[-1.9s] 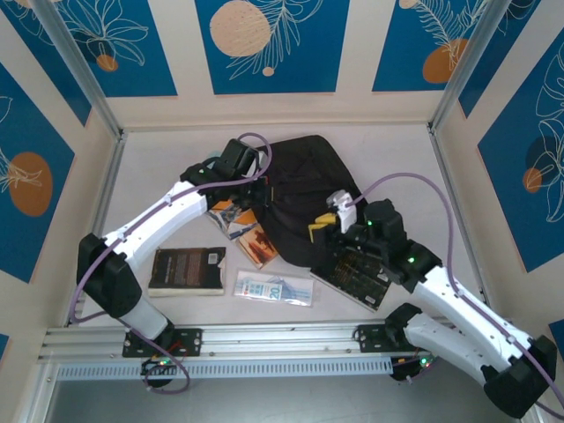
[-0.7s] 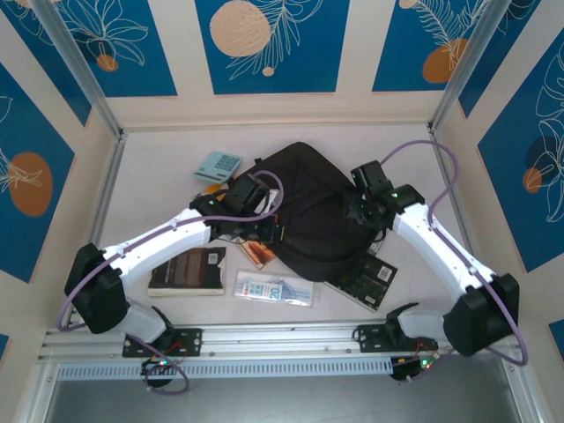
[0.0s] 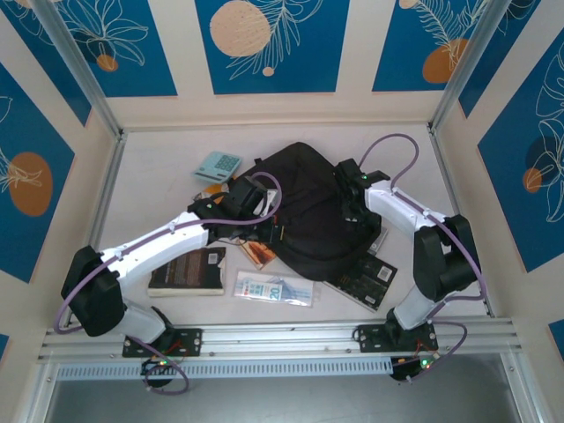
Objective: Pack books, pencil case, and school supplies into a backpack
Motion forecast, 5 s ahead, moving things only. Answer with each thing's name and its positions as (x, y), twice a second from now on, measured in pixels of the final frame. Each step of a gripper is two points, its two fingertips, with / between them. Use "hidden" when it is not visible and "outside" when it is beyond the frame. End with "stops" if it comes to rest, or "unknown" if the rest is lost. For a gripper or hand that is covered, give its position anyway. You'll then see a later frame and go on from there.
black backpack: (307, 211) (307, 210) (308, 212) (307, 213) (307, 214) (307, 215) (301, 212) (297, 194) (268, 176) (227, 171) (230, 171)
left gripper: (282, 231)/(281, 236) (280, 230)/(279, 236) (283, 223)/(281, 231) (329, 238)/(317, 252) (341, 236)/(329, 248) (319, 213)/(316, 217) (313, 187)/(311, 192) (310, 148)/(309, 153) (279, 126)/(278, 131) (226, 127)/(226, 133) (209, 119)/(210, 125)
right gripper: (351, 219)/(349, 212) (352, 201)/(353, 196) (360, 198)/(358, 194) (362, 194)/(360, 190) (369, 197)/(365, 186) (376, 211)/(370, 191) (365, 231)/(365, 222) (355, 232)/(358, 226) (325, 209)/(327, 204) (285, 182)/(287, 176) (290, 178)/(292, 173)

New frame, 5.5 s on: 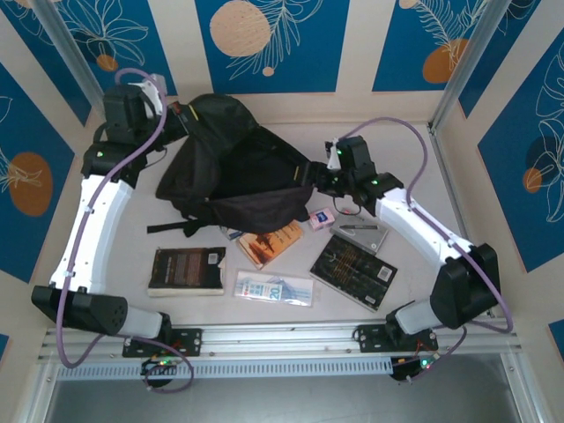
black backpack: (234, 171) (236, 182) (239, 194) (237, 198) (234, 198) (234, 198) (234, 198) (235, 198) (237, 196) (241, 194) (246, 192)
small pink tissue pack: (321, 219) (321, 219) (321, 219) (320, 219) (329, 214) (336, 212) (338, 212) (338, 212) hidden hidden hidden
flat grey stationery case: (360, 233) (360, 233) (360, 233) (360, 233) (366, 234) (372, 235) (373, 236) stops
left gripper: (193, 111)/(196, 116) (206, 128)/(209, 134) (219, 146)/(221, 151) (222, 153)/(223, 158) (220, 153)/(222, 158) (221, 152)/(222, 158) (221, 152)/(223, 158) (222, 153)/(224, 158) (235, 148)/(237, 153) (246, 143)/(248, 148) (250, 141)/(252, 146)
right gripper: (295, 175)/(297, 170) (307, 193)/(308, 187) (318, 210)/(319, 204) (318, 216)/(318, 210) (323, 212)/(324, 206) (327, 210)/(339, 205) (323, 211)/(354, 208) (325, 211)/(353, 209) (326, 194)/(347, 192) (308, 186)/(328, 184) (280, 192)/(300, 189)

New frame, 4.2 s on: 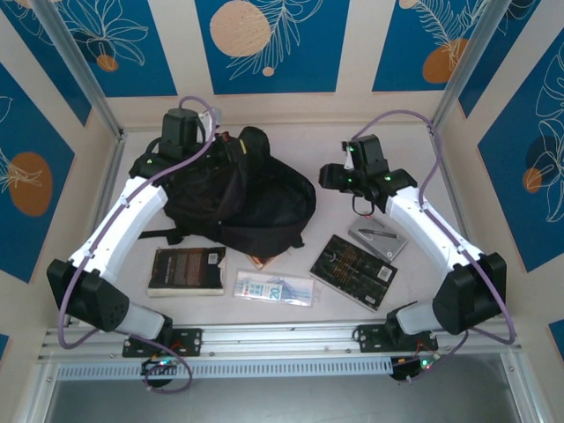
black backpack: (238, 195) (243, 193) (248, 191) (253, 202) stops
flat grey stationery case: (377, 238) (377, 238) (377, 238) (377, 238) (378, 238) (384, 230) (385, 228) (385, 228) (383, 228) (374, 216) (335, 194)
left gripper: (243, 145)/(245, 150) (248, 142)/(249, 147) (252, 140)/(254, 145) (259, 157)/(260, 162) (259, 161)/(260, 166) (256, 160)/(257, 165) stops
right gripper: (325, 182)/(345, 181) (297, 188)/(317, 186) (269, 194)/(289, 191) (326, 209)/(343, 210) (352, 229)/(369, 232) (366, 212)/(382, 219) (373, 204)/(405, 221) (368, 218)/(405, 234) (371, 219)/(398, 233) (362, 209)/(389, 220) (321, 191)/(349, 196)

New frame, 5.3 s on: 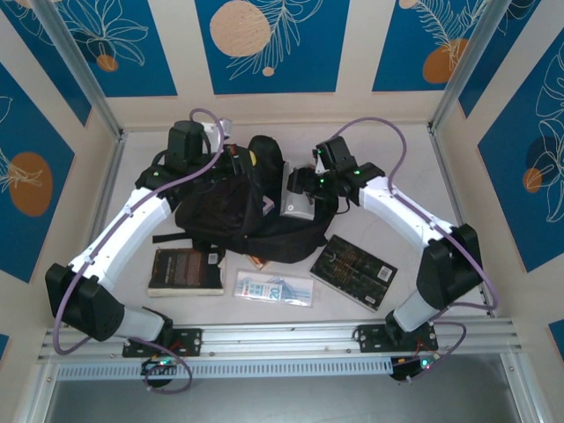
flat grey stationery case: (299, 190) (284, 202) (279, 207) (270, 207) (262, 207) (262, 207) hidden hidden hidden hidden hidden
black book: (353, 272) (353, 272) (353, 272) (353, 272) (353, 272) (353, 272) (353, 272) (358, 263) (361, 256) stops
left gripper: (254, 156)/(256, 161) (255, 156)/(257, 161) (256, 156)/(257, 161) (256, 156)/(257, 161) (256, 157)/(257, 162) (257, 159)/(259, 164) (275, 172)/(275, 177) (284, 179)/(284, 184) (280, 190)/(279, 196) (255, 237)/(255, 244) (233, 278)/(233, 283)
right gripper: (285, 187)/(315, 189) (274, 192)/(306, 202) (287, 194)/(308, 204) (286, 196)/(296, 202) (288, 199)/(295, 205) (307, 247)/(311, 253) (318, 284)/(323, 290) (330, 279)/(335, 283) (329, 272)/(337, 283) (319, 276)/(332, 291) (310, 283)/(327, 297)

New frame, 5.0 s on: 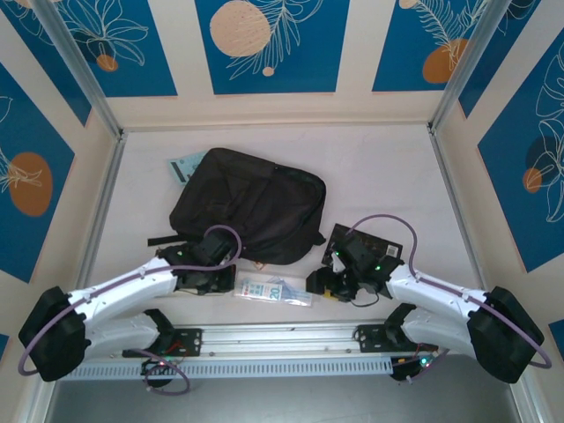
ruler set in clear pouch: (274, 288) (275, 289) (276, 289) (276, 289) (276, 289) (275, 288) (276, 287) (279, 283) (283, 280) (288, 280) (295, 277)
left gripper: (233, 278)/(233, 283) (240, 278)/(240, 283) (241, 277)/(241, 282) (241, 277)/(241, 282) (241, 277)/(241, 282) (241, 277)/(241, 282) (242, 277)/(242, 282) (244, 276)/(244, 281) (247, 275)/(246, 280) (254, 275)/(253, 280) (284, 243)/(282, 248)
right gripper: (310, 283)/(327, 297) (309, 283)/(326, 297) (308, 282)/(325, 297) (308, 282)/(323, 297) (305, 283)/(322, 296) (310, 283)/(319, 294) (314, 283)/(316, 291) (312, 280)/(314, 287) (311, 278)/(313, 283) (309, 279)/(310, 282) (316, 277)/(317, 281)

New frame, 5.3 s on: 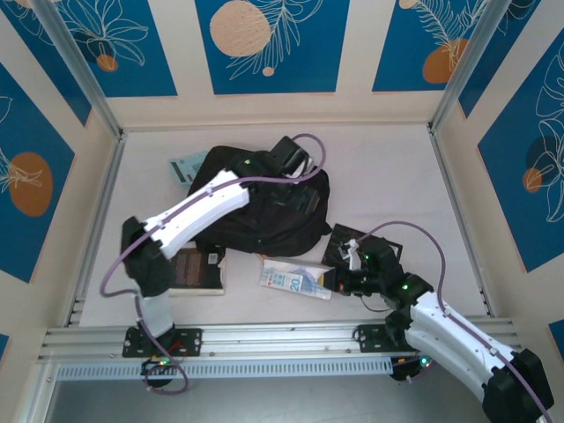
black backpack: (256, 200) (256, 199) (256, 199) (255, 199) (254, 200) (253, 201) (250, 200) (247, 199) (245, 198) (242, 197) (246, 192)
flat grey stationery case: hidden hidden hidden hidden hidden (268, 202) (266, 202) (262, 201) (258, 201) (252, 200) (253, 197)
ruler set in clear pouch: (296, 278) (298, 275) (299, 271) (301, 262) (306, 232) (311, 202) (299, 187) (280, 194) hidden hidden hidden
left gripper: (313, 202)/(310, 207) (307, 192)/(305, 197) (302, 182)/(299, 188) (295, 173)/(293, 179) (283, 168)/(283, 174) (272, 163)/(272, 169) (269, 162)/(270, 167) (270, 162)/(271, 167) (270, 161)/(271, 167) (271, 160)/(272, 166) (281, 160)/(281, 165)
right gripper: (317, 278)/(318, 282) (320, 275)/(320, 279) (322, 272)/(322, 276) (325, 264)/(324, 267) (329, 235)/(328, 238) (333, 206)/(332, 209) (321, 185)/(321, 189) (302, 189)/(303, 192) (280, 196)/(282, 200) (257, 201)/(259, 207) (259, 183)/(261, 188)

